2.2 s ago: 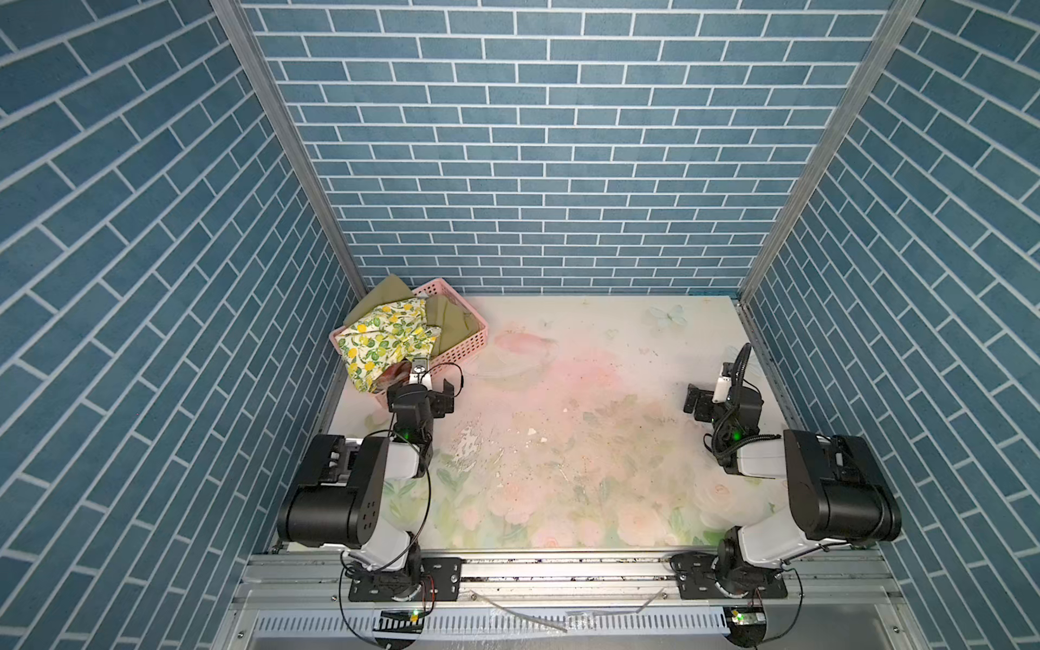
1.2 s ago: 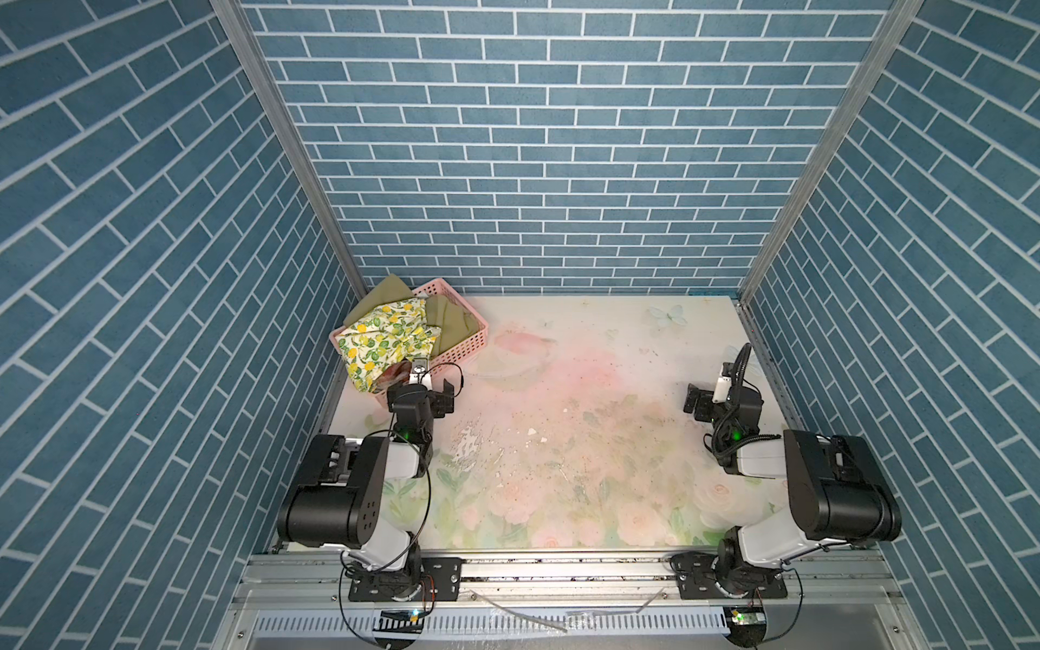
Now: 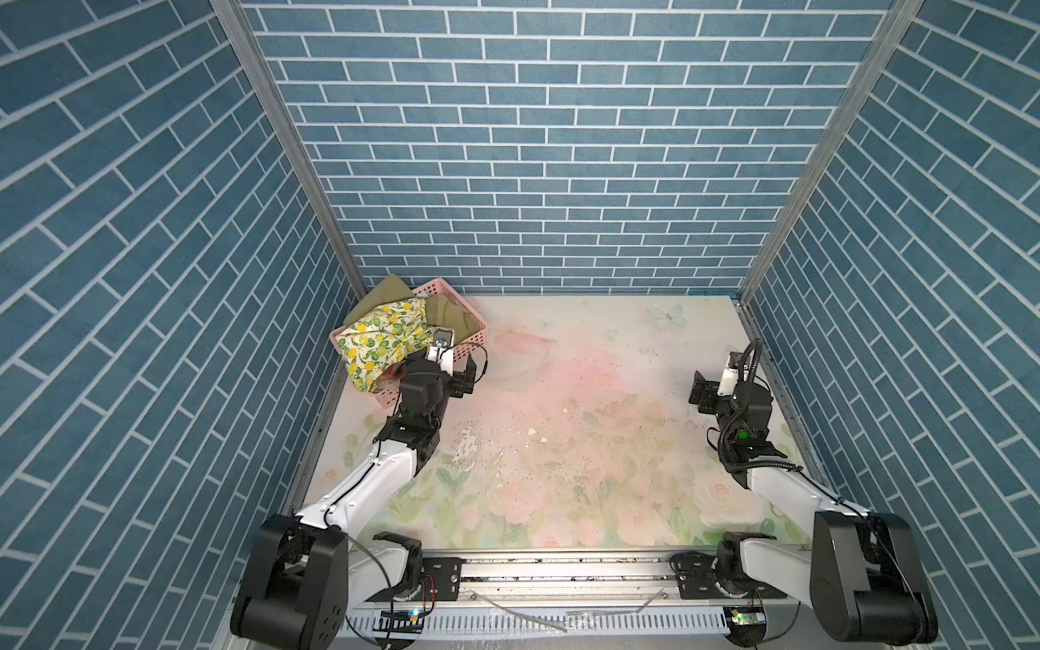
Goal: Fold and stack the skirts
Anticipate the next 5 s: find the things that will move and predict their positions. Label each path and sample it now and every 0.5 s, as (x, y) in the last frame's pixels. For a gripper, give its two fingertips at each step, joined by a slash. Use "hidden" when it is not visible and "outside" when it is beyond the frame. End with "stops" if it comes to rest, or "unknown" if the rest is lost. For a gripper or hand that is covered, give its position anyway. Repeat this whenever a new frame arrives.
lemon print skirt: (385, 340) (385, 340) (384, 340) (384, 336) (383, 333) (382, 331) (394, 325) (482, 323) (574, 397) (577, 416) (577, 416)
robot's left gripper: (431, 347)/(470, 355) (502, 356)/(530, 366) (487, 337)/(514, 343) (474, 318)/(501, 322) (484, 306)/(512, 311) (425, 307)/(457, 317) (417, 317)/(418, 317) (491, 268)/(493, 268) (513, 315)/(547, 324) (491, 366)/(526, 371) (486, 417)/(520, 421)
robot's right gripper: (697, 373)/(736, 378) (690, 363)/(727, 366) (692, 356)/(730, 358) (670, 359)/(707, 358) (665, 356)/(702, 354) (627, 370)/(660, 361) (588, 381)/(620, 362) (648, 351)/(688, 350) (685, 357)/(726, 363) (632, 386)/(666, 385) (636, 429)/(669, 433)

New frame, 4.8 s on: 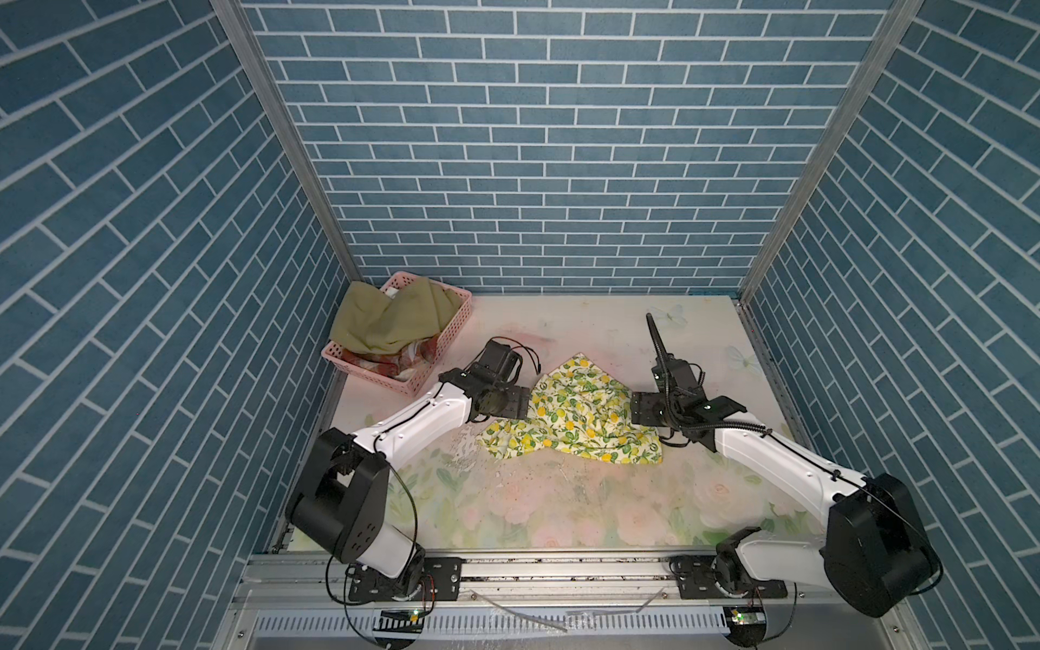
lemon print skirt: (577, 416) (577, 416) (572, 409) (579, 405) (589, 402) (596, 400) stops
robot's left gripper: (490, 402)/(525, 406) (483, 419)/(516, 422) (464, 421)/(498, 418) (474, 420)/(506, 416) (500, 427)/(510, 427) (513, 421)/(514, 421) (514, 419)/(515, 419) (507, 413)/(508, 413) (506, 416)/(512, 415) (492, 421)/(505, 418) (490, 426)/(506, 423)
robot's right gripper: (632, 406)/(665, 408) (633, 431)/(661, 437) (653, 413)/(654, 413) (664, 369)/(698, 376) (624, 426)/(655, 429) (590, 457)/(620, 456) (593, 447)/(595, 448) (619, 425)/(620, 425) (574, 448)/(597, 436) (575, 449)/(588, 439) (592, 439)/(593, 438)

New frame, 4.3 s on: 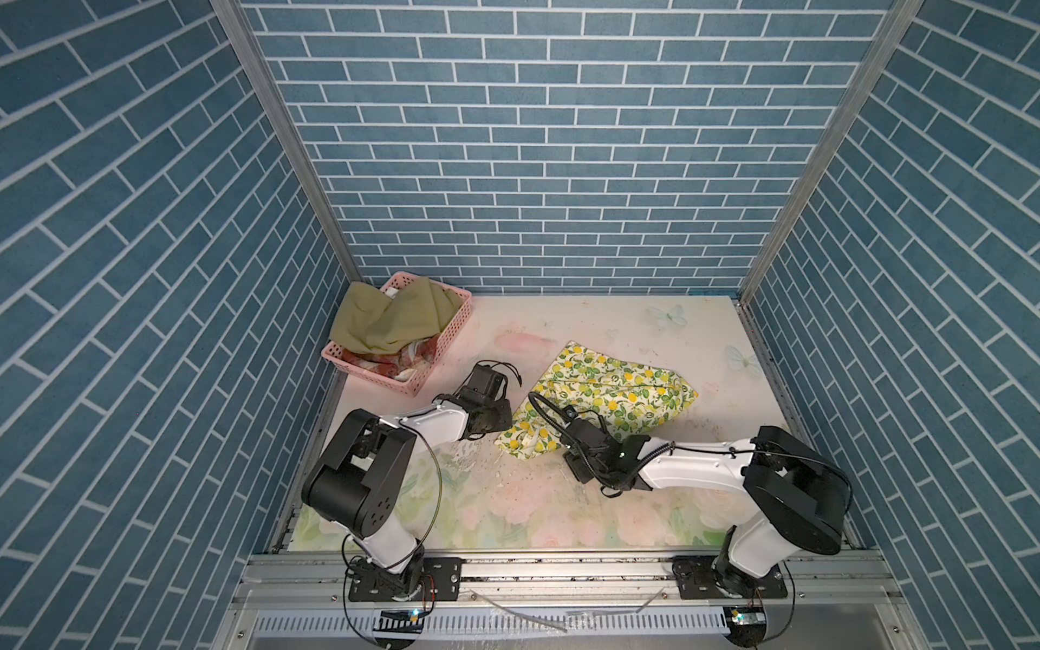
lemon print skirt: (596, 400) (596, 399) (596, 398) (596, 396) (586, 392) (576, 402) (570, 421) stops
robot's left gripper: (496, 420)/(507, 418) (491, 422)/(506, 419) (492, 431)/(508, 428) (506, 434)/(507, 433) (496, 389)/(496, 389) (472, 407)/(473, 407) (466, 433)/(467, 433) (453, 420)/(483, 412) (488, 374)/(519, 373) (509, 353)/(537, 354) (516, 352)/(543, 352)
robot's right gripper: (571, 455)/(592, 440) (581, 441)/(582, 441) (613, 440)/(614, 439) (636, 428)/(637, 428) (680, 413)/(681, 413) (660, 415)/(690, 410) (664, 416)/(694, 422) (660, 398)/(684, 410) (655, 378)/(675, 390) (647, 365)/(663, 375) (638, 370)/(648, 376)

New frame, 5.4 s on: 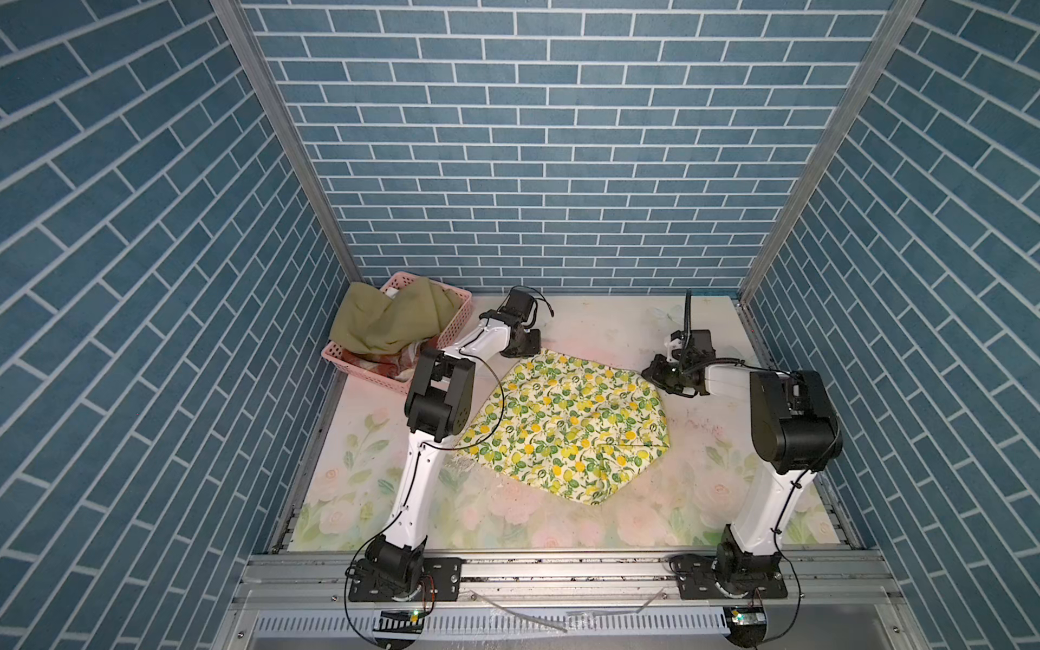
lemon print skirt: (570, 424) (586, 379) (605, 318) (601, 371) (596, 408) (596, 408) (596, 408) (600, 410) (603, 417) stops
robot's left gripper: (530, 351)/(532, 350) (536, 322)/(537, 322) (530, 246)/(531, 246) (493, 369)/(520, 373) (484, 347)/(514, 349) (486, 395)/(515, 395) (489, 408)/(516, 408) (503, 415)/(504, 415) (513, 445)/(514, 445) (496, 454)/(517, 456) (490, 433)/(514, 433)
robot's right gripper: (642, 373)/(643, 374) (647, 332)/(648, 332) (679, 233)/(680, 233) (633, 376)/(659, 359) (652, 376)/(679, 380) (673, 402)/(695, 418) (674, 425)/(690, 443) (672, 427)/(685, 443) (676, 421)/(686, 433) (686, 422)/(701, 439) (685, 426)/(687, 429)

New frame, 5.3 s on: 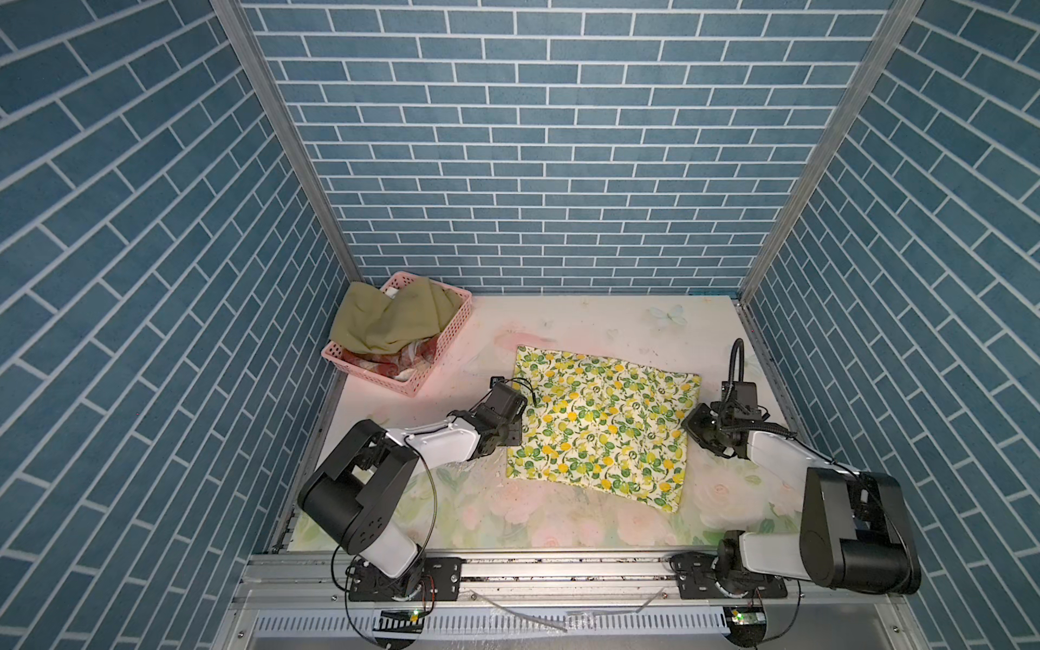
lemon print skirt: (601, 424) (590, 419) (562, 417) (560, 415) (573, 414) (616, 403) (626, 404) (630, 405) (623, 399) (580, 380) (577, 379)
robot's left gripper: (494, 429)/(517, 429) (501, 423)/(520, 422) (502, 424)/(519, 423) (505, 424)/(521, 423) (550, 433)/(564, 435) (621, 432)/(635, 428) (571, 450)/(602, 446) (523, 407)/(553, 402) (489, 386)/(520, 379) (480, 387)/(510, 380) (490, 383)/(515, 377)
robot's right gripper: (684, 425)/(685, 426) (650, 388)/(651, 388) (557, 369)/(557, 369) (584, 362)/(605, 372) (663, 372)/(684, 388) (690, 379)/(714, 397) (692, 395)/(720, 413) (692, 422)/(718, 443) (673, 405)/(697, 423) (630, 365)/(653, 373) (648, 381)/(668, 389)

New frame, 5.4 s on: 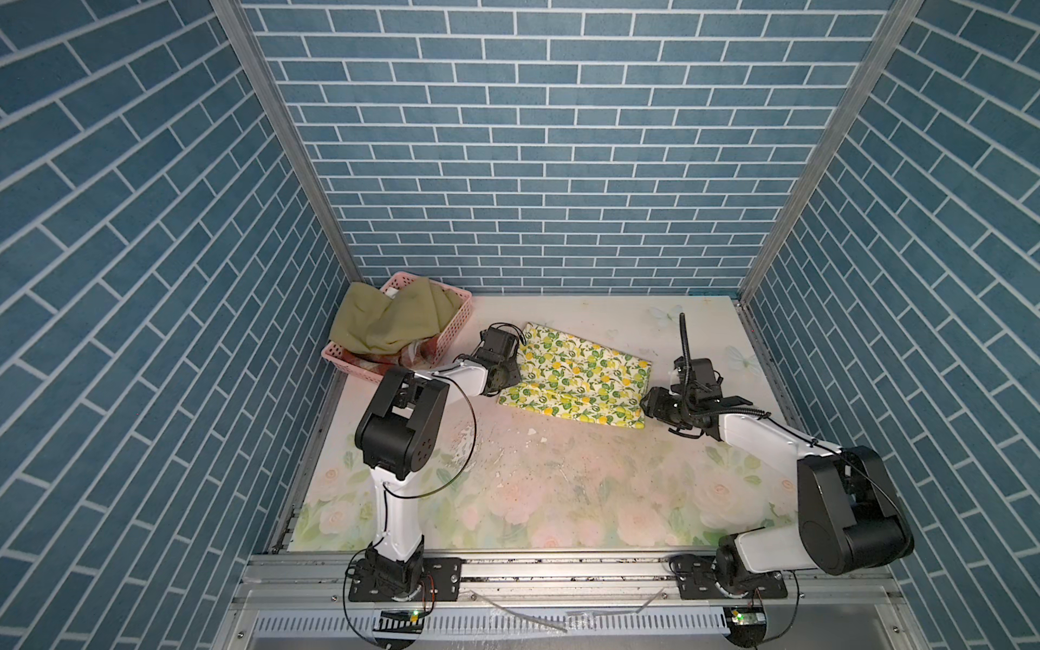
robot's left gripper: (502, 377)/(511, 374) (506, 375)/(508, 374) (506, 373)/(507, 373) (506, 374)/(507, 374) (507, 365)/(508, 364) (505, 385)/(506, 385) (504, 393)/(505, 393) (503, 396)/(504, 396) (504, 395)/(505, 395) (504, 396)/(505, 395) (489, 395)/(506, 392)
robot's right gripper: (640, 403)/(658, 410) (632, 410)/(644, 415) (631, 404)/(638, 407) (633, 405)/(634, 406) (639, 390)/(640, 390) (645, 393)/(646, 393) (645, 414)/(645, 414) (643, 421)/(644, 422) (642, 394)/(657, 399) (625, 388)/(638, 393) (625, 403)/(638, 408)

